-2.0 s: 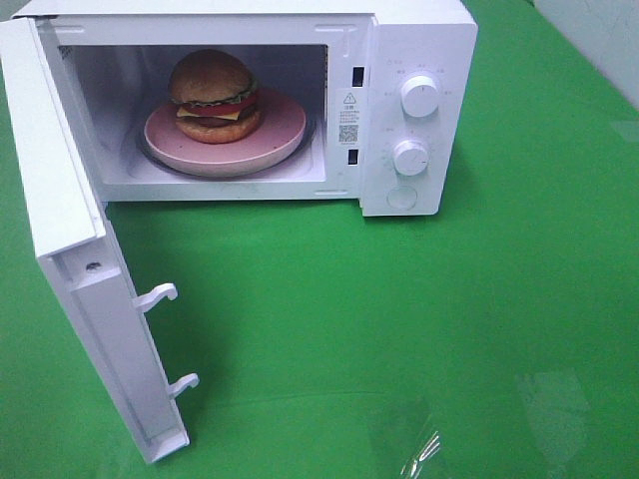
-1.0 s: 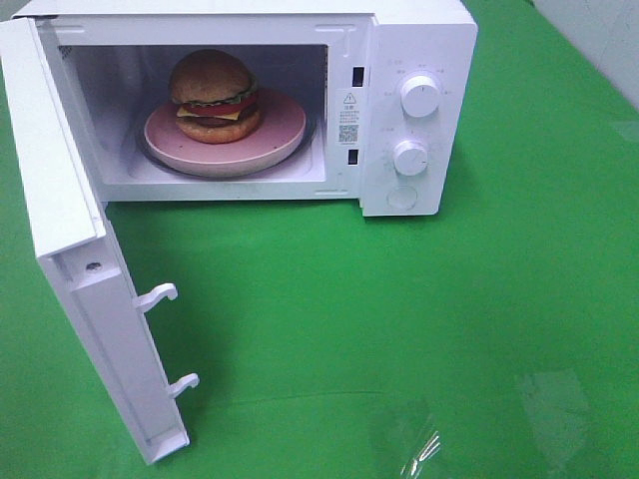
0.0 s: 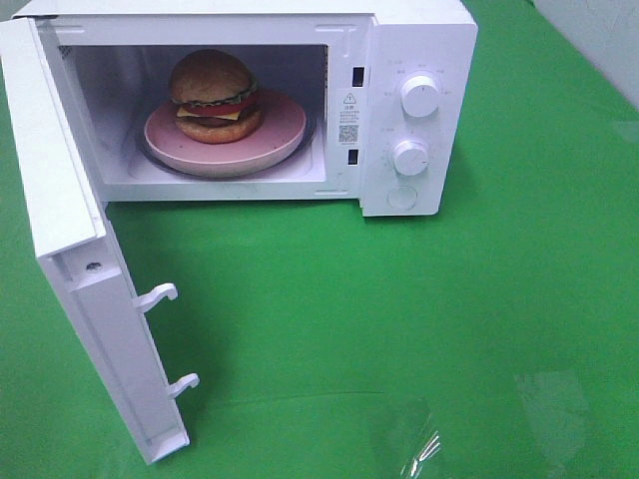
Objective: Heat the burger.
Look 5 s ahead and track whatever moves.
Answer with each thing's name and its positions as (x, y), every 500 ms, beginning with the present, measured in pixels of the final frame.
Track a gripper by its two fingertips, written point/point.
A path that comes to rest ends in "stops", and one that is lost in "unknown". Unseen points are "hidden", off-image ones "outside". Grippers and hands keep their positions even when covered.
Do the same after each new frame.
white microwave door: (86, 230) (86, 230) (86, 230) (86, 230) (86, 230) (86, 230) (86, 230) (86, 230) (86, 230) (101, 224) (127, 202)
left gripper: outside outside outside outside outside outside outside outside outside (54, 170)/(54, 214) (103, 160)/(109, 200)

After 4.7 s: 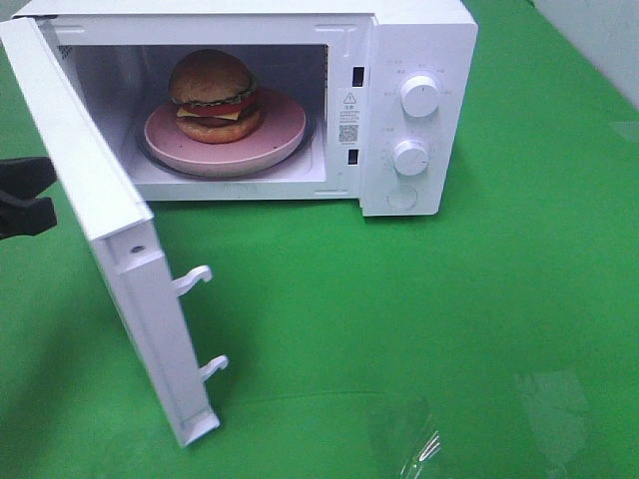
white microwave door: (110, 222) (139, 189) (168, 157) (198, 125) stops
left gripper: (54, 170)/(54, 214) (135, 154)/(145, 192) (216, 139)/(237, 170) (298, 124)/(329, 148) (337, 126)/(369, 150) (329, 138)/(366, 156) (252, 226)/(332, 253) (158, 291)/(266, 340) (13, 185)/(100, 206) outside outside

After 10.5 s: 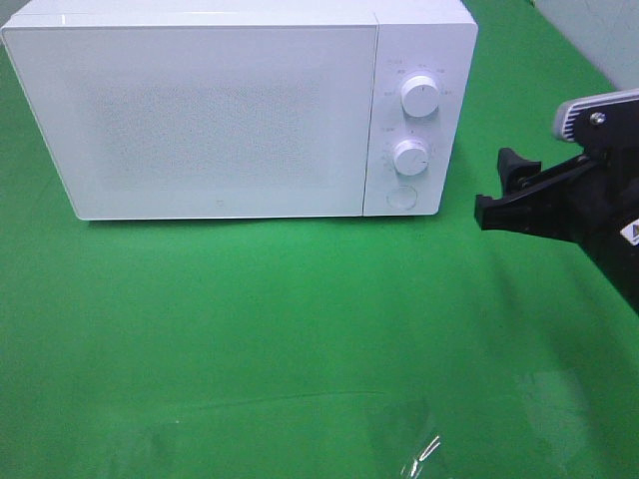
right gripper: (505, 156)/(614, 162) (445, 175)/(564, 180) (420, 180)/(543, 186) (407, 167)/(522, 174) (387, 160)/(488, 164) (375, 156)/(465, 160) (374, 158)/(460, 162) (382, 155)/(450, 160) (391, 155)/(434, 159) (399, 151)/(424, 164) (407, 145)/(415, 170)

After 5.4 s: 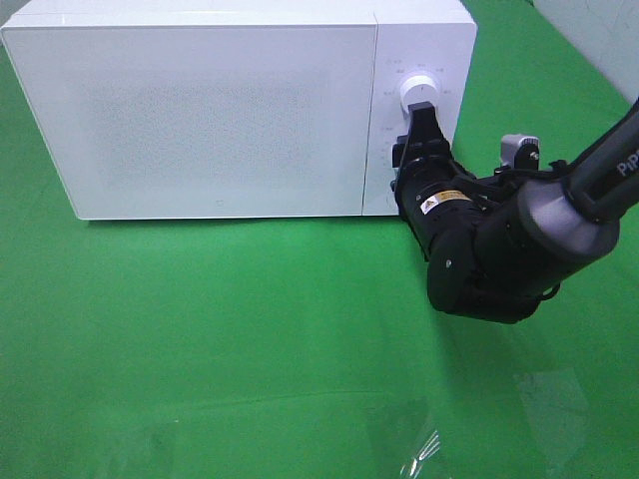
right gripper: (413, 141)/(408, 176) (413, 141)/(408, 176) (414, 135)/(416, 191) (398, 156)/(434, 211) (402, 188)/(451, 207) (457, 223)/(506, 233) (529, 257)/(599, 265) outside outside outside outside

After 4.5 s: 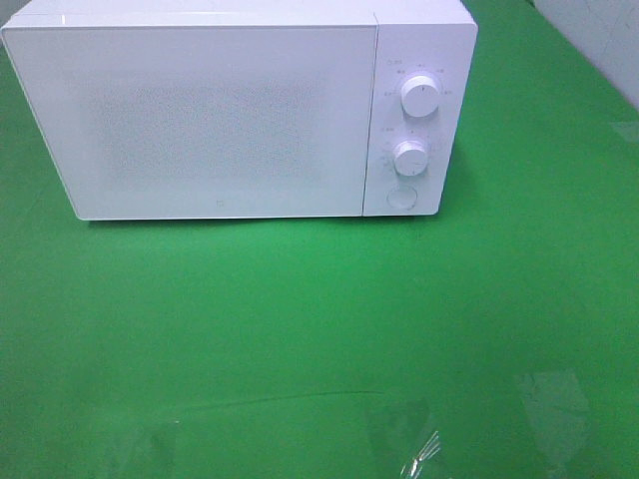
right gripper: outside outside outside outside outside outside (562, 138)/(631, 145) (487, 156)/(593, 163) (453, 175)/(569, 183) (443, 190)/(556, 205) (459, 178)/(544, 225)

